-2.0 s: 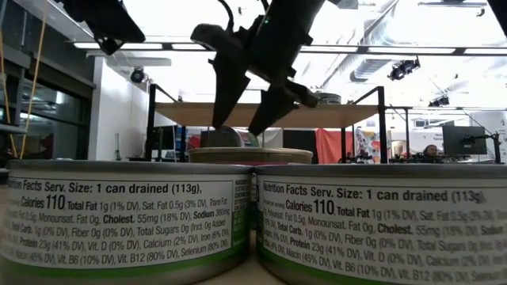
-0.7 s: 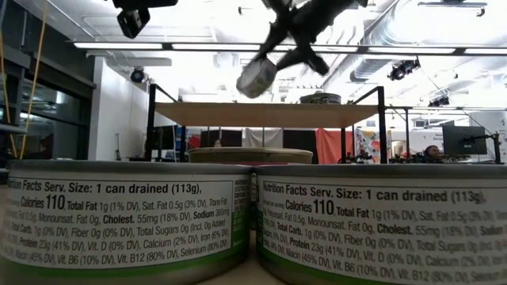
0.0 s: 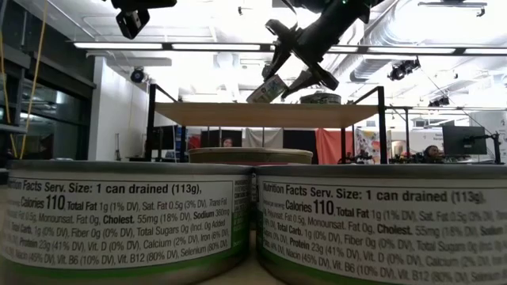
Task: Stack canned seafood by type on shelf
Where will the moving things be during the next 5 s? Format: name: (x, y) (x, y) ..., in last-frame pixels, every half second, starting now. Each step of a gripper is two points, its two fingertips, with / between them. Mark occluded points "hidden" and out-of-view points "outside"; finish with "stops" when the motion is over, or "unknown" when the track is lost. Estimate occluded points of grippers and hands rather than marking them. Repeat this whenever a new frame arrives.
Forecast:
white-labeled can: (267, 91) (267, 100) (267, 100) (273, 100) (281, 101) (285, 102) stops
robot's left gripper: (175, 1)/(175, 1) (175, 1)/(175, 1) (183, 15)/(183, 15) (185, 25)/(185, 25) (185, 26)/(185, 26) (184, 24)/(184, 24) (181, 20)/(181, 20) (186, 26)/(186, 26) stops
robot's right gripper: (264, 83)/(280, 97) (276, 76)/(292, 87) (244, 72)/(245, 73) (234, 94)/(234, 94) (255, 101)/(255, 101) (268, 87)/(268, 87) (341, 69)/(341, 69) (407, 103)/(407, 103) (406, 151)/(406, 151) (400, 155)/(400, 155) (398, 168)/(398, 168)

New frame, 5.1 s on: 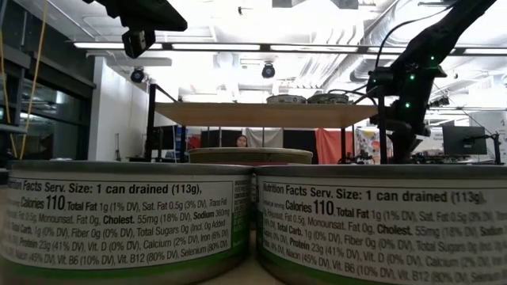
white-labeled can: (286, 102) (286, 102) (286, 102) (286, 102) (286, 102) (286, 102) (284, 101) (280, 101) (276, 101) stops
wooden shelf with black frame: (265, 133) (265, 133) (265, 133) (265, 133) (265, 133) (265, 133) (263, 133) (257, 132) (253, 132) stops
robot's left gripper: (186, 27)/(186, 27) (186, 27)/(186, 27) (186, 28)/(186, 28) (183, 33)/(183, 33) (183, 33)/(183, 33) (183, 33)/(183, 33) (183, 33)/(183, 33) (177, 41)/(177, 41) stops
robot's right gripper: (396, 167)/(396, 167) (389, 165)/(389, 165) (396, 177)/(396, 177) (407, 180)/(407, 180) (421, 180)/(421, 180) (421, 173)/(421, 173) (424, 176)/(424, 176) (428, 176)/(428, 176) (443, 176)/(443, 176) (471, 177)/(471, 177) (470, 178)/(470, 178)

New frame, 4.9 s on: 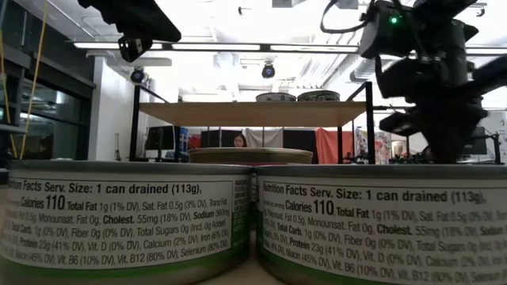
robot's left gripper: (180, 38)/(180, 38) (180, 38)/(180, 38) (203, 23)/(203, 23) (223, 68)/(223, 68) (279, 130)/(279, 130) (279, 170)/(279, 170) (261, 185)/(261, 185) (227, 196)/(227, 196) (196, 143)/(196, 143) (246, 153)/(246, 153) (242, 181)/(242, 181)
robot's right gripper: (450, 171)/(450, 171) outside (385, 190)/(385, 190) (300, 127)/(300, 127) (379, 171)/(379, 171) (357, 200)/(357, 200) (326, 151)/(326, 151) (284, 98)/(284, 98) (280, 93)/(280, 93) (315, 175)/(315, 175) (308, 181)/(308, 181)

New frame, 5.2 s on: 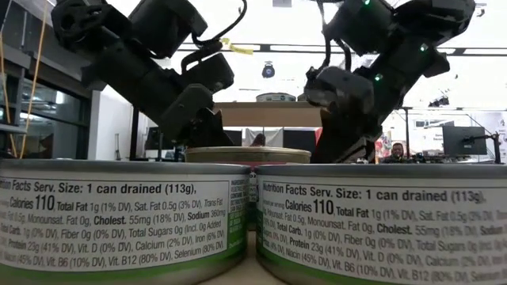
green can with gold lid: hidden hidden (295, 157) (307, 157) (327, 158) (311, 128) (325, 65) (320, 66) (314, 79) (315, 82) (317, 83)
robot's left gripper: (238, 188)/(238, 188) (230, 197)/(230, 197) (218, 203)/(218, 203) (152, 194)/(152, 194) (150, 176)/(150, 176) (172, 131)/(172, 131) (204, 24)/(204, 24) outside outside outside outside
robot's right gripper: (306, 174)/(306, 174) (279, 128)/(279, 128) (263, 86)/(263, 86) (315, 105)/(318, 120) (330, 139)/(333, 147) (317, 124)/(319, 129) (330, 35)/(333, 44) (320, 56)/(325, 66) (318, 66)/(323, 76) (311, 71)/(324, 91) (315, 74)/(329, 94)

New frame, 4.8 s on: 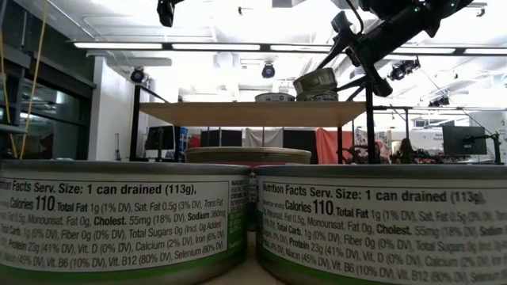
robot's left gripper: outside outside outside outside outside outside outside (216, 19)/(216, 19) (281, 0)/(281, 0) (307, 10)/(307, 10) (303, 21)/(303, 21)
robot's right gripper: (314, 72)/(328, 93) (319, 79)/(333, 98) (315, 70)/(331, 87) (315, 48)/(328, 65) (315, 29)/(324, 49) (316, 2)/(321, 29) outside/(317, 26) outside outside outside outside

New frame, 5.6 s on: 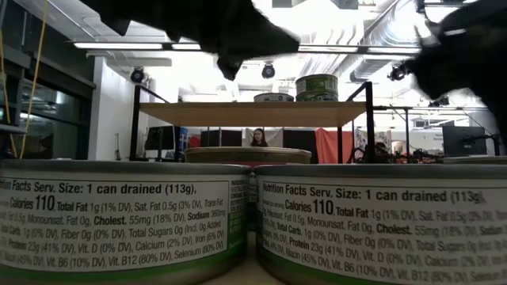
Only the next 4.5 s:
blue-labeled can: (483, 177) (376, 176) (312, 175) (313, 175) (309, 172) (298, 165) (286, 158) (291, 158) (301, 159) (310, 160)
robot's left gripper: (299, 47)/(299, 47) (277, 95)/(277, 95) (286, 156)/(286, 156) (288, 144)/(288, 144) (283, 161)/(283, 161) (263, 172)/(263, 172) (224, 187)/(224, 187) (175, 132)/(175, 132) (179, 63)/(179, 63) (188, 25)/(188, 25)
robot's right gripper: outside (319, 149)/(319, 149) (364, 141)/(364, 141) (356, 168)/(356, 168) (350, 178)/(350, 178) (314, 120)/(314, 120) (304, 76)/(304, 76) (280, 26)/(278, 42) (316, 114)/(283, 122) (314, 155)/(291, 152)

